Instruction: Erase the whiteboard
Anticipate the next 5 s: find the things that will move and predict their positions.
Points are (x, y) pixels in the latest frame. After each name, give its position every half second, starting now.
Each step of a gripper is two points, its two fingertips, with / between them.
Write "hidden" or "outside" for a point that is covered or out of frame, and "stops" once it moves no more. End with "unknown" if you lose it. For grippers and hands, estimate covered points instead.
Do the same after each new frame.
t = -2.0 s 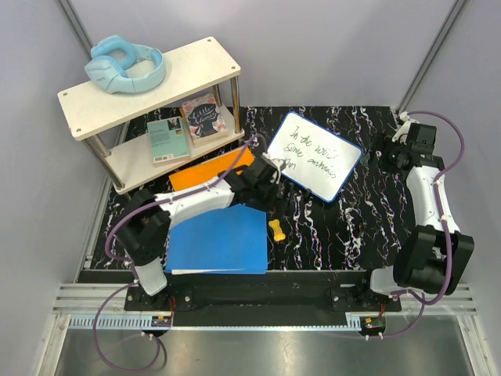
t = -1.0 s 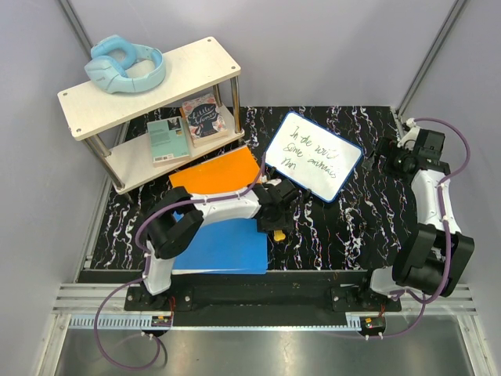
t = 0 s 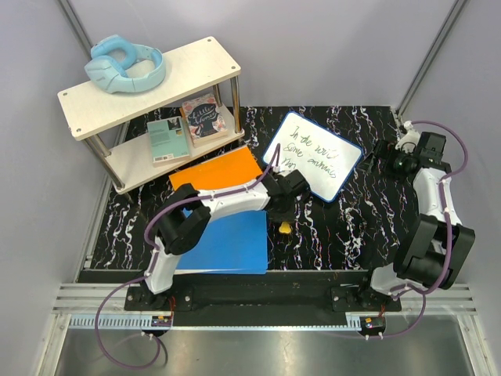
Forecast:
yellow bone-shaped eraser: (285, 223) (280, 195) (270, 166) (275, 160) (280, 142) (286, 140) hidden hidden (299, 158) (280, 158) (302, 163)
robot's left gripper: (283, 222)/(289, 222) (272, 186)/(278, 187) (268, 164)/(274, 164) (274, 160)/(279, 161) (278, 139)/(283, 138) (286, 140)/(291, 140) (312, 157)/(317, 159) (337, 184)/(341, 187) (320, 166)/(324, 168) (276, 157)/(280, 157) (294, 159)/(299, 159)
robot's right gripper: (359, 167)/(379, 174) (350, 160)/(363, 167) (350, 154)/(356, 158) (350, 156)/(350, 156) (350, 160)/(350, 160) (352, 163)/(352, 163) stops

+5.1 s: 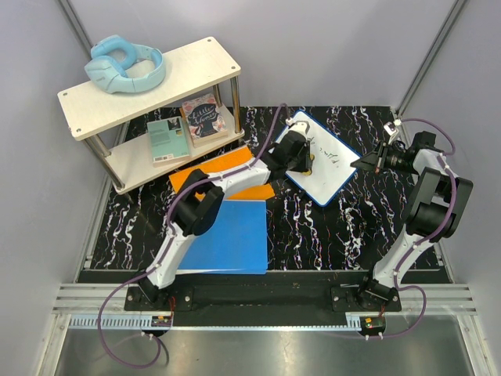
yellow bone-shaped eraser: (308, 164) (292, 150) (286, 137) (319, 137) hidden hidden (300, 130) (302, 130) (303, 133) (289, 133) (293, 132)
robot's left gripper: (305, 162)/(309, 163) (282, 147)/(286, 146) (283, 136)/(288, 135) (318, 140)/(322, 142) (340, 166)/(344, 170) (335, 161)/(338, 164) (290, 128)/(295, 129) (298, 127)/(302, 129) (311, 132)/(315, 134) (283, 126)/(287, 126) (293, 134)/(297, 135)

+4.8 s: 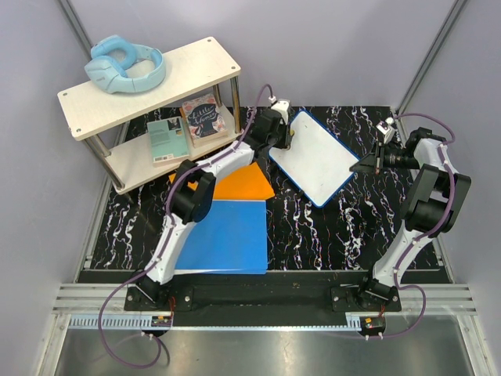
yellow bone-shaped eraser: (289, 139) (301, 119) (303, 116) (304, 126) (303, 119) (296, 152) (294, 174) (291, 186) (284, 192) (278, 198) (274, 201)
robot's left gripper: (286, 138)/(291, 139) (302, 121)/(307, 122) (300, 113)/(304, 113) (301, 124)/(306, 125) (302, 113)/(306, 114) (288, 152)/(292, 152) (292, 173)/(296, 174) (290, 186)/(294, 187) (283, 191)/(287, 191) (266, 200)/(287, 203) (258, 190)/(282, 194)
robot's right gripper: (351, 169)/(351, 169) (351, 169)/(351, 169) (350, 169)/(350, 169) (350, 169)/(350, 169) (349, 169)/(349, 169) (349, 169)/(349, 169) (349, 169)/(349, 169) (344, 172)/(346, 171) (343, 172)/(351, 171) (347, 171)/(362, 169) (353, 168)/(374, 163)

